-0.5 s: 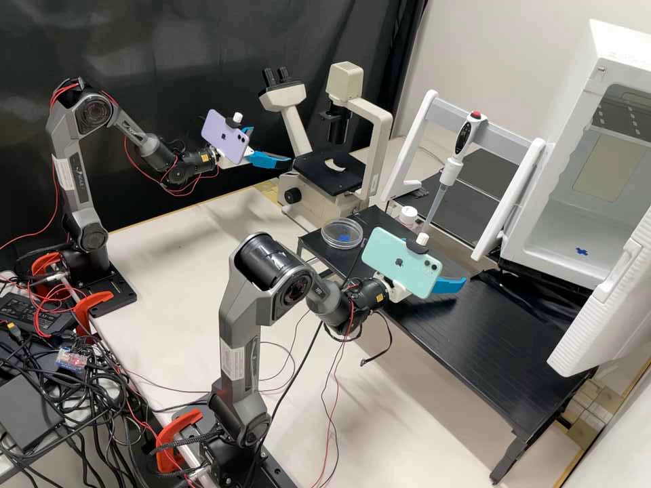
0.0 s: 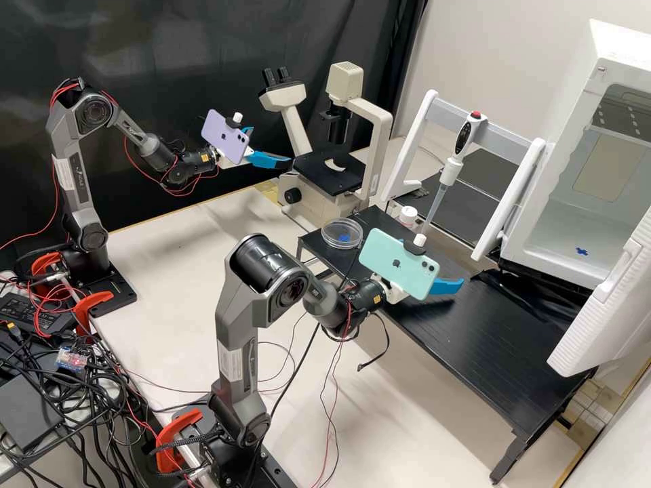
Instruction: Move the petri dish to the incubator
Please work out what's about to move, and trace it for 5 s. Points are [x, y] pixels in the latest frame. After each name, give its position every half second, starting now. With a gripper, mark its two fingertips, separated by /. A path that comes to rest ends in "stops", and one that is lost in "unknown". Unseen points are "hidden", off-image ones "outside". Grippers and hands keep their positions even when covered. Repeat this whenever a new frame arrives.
clear petri dish: [342, 234] [342, 234] [342, 234] [343, 234] [344, 233] [349, 234] [373, 241] [430, 256] [521, 274] [563, 273] [573, 263]
robot's right gripper: [457, 283]/[405, 247] [409, 243]/[350, 217] [371, 237]/[311, 223] [358, 239]/[320, 230] [363, 239]/[325, 229] [367, 240]/[330, 229] [374, 242]/[336, 230] [451, 270]/[415, 247] [548, 297]/[511, 264] [596, 289]/[560, 255] [602, 266]/[566, 236]

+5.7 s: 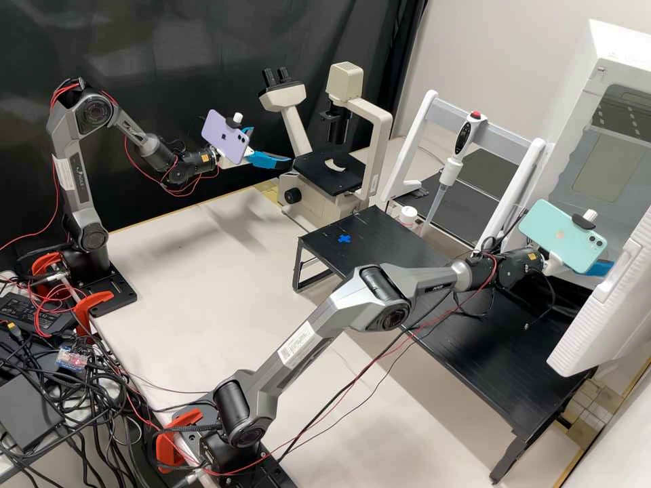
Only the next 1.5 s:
robot's right gripper: [617, 272]/[561, 228] [603, 280]/[547, 237] [593, 313]/[542, 257] [532, 295]/[477, 240]

